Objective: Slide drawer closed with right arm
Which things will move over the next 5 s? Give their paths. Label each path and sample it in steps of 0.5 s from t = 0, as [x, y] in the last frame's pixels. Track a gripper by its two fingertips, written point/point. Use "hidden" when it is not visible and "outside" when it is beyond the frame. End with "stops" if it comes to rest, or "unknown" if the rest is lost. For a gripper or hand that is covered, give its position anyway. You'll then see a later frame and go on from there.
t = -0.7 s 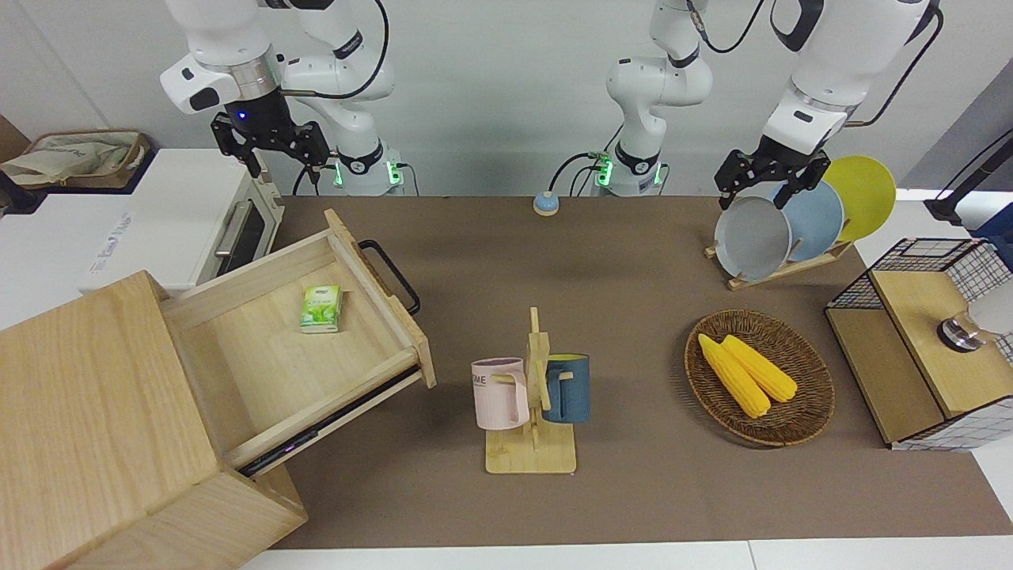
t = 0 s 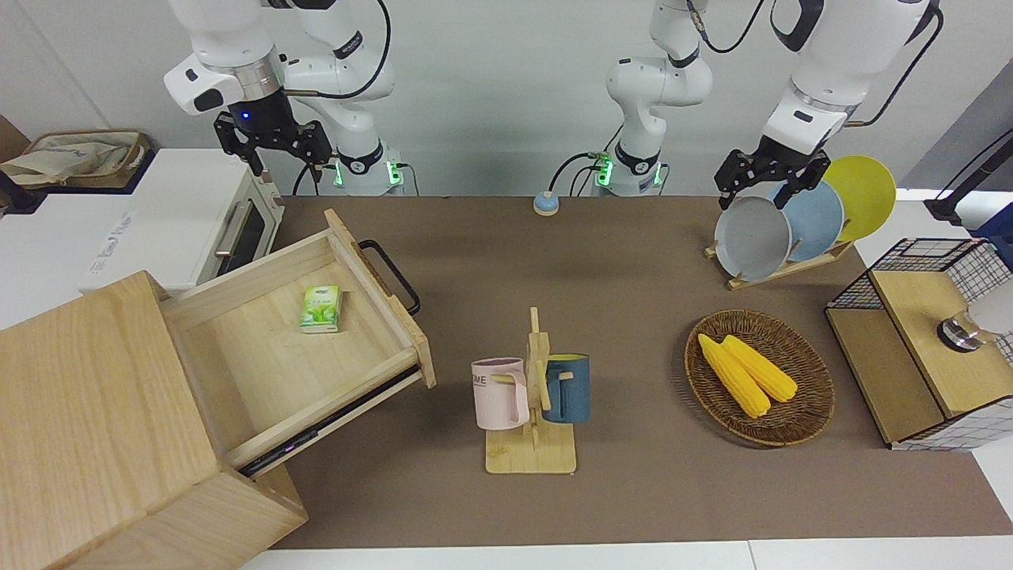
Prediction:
robot's right gripper: [263, 174]/[317, 179] [263, 174]/[316, 180] [274, 177]/[306, 180] [291, 179]/[292, 179] [326, 179]/[327, 179] [367, 194]/[367, 194] [409, 208]/[409, 208] [424, 230]/[424, 230] [428, 262]/[428, 263] [421, 276]/[422, 276] [411, 286]/[411, 287]

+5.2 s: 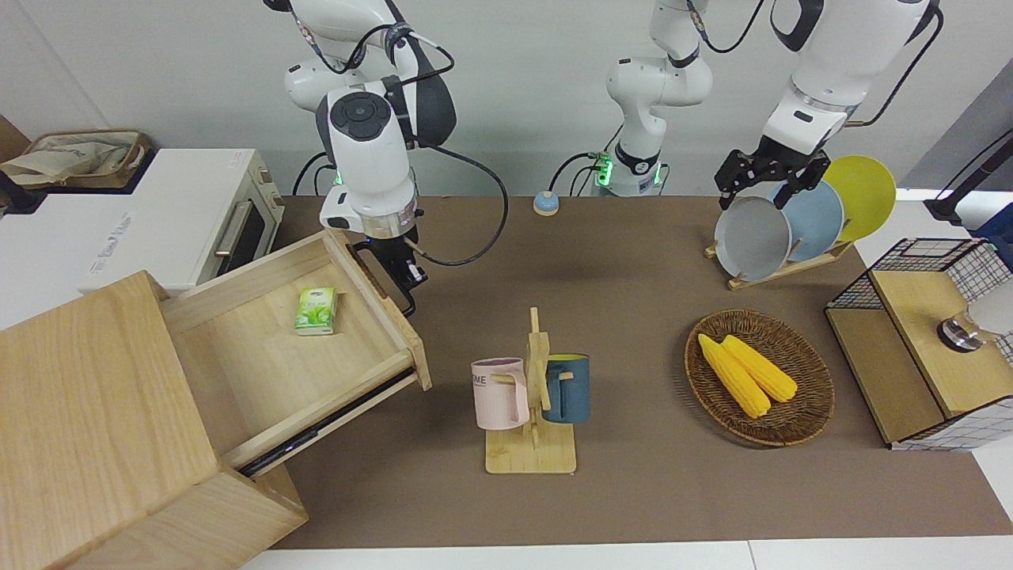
wooden drawer with black handle: [286, 345] [261, 359] [216, 382] [169, 406] [128, 427] [112, 435] stops
small green box: [315, 312] [290, 324] hidden hidden hidden hidden hidden hidden hidden hidden hidden
robot's right gripper: [407, 289]/[407, 290] [390, 305]/[390, 305] [344, 328]/[344, 329] [294, 342]/[294, 342] [254, 351]/[254, 351] [242, 355]/[243, 355] [274, 344]/[275, 345] [277, 299]/[307, 310] [256, 241]/[308, 250] [267, 202]/[320, 206] [289, 193]/[342, 194]

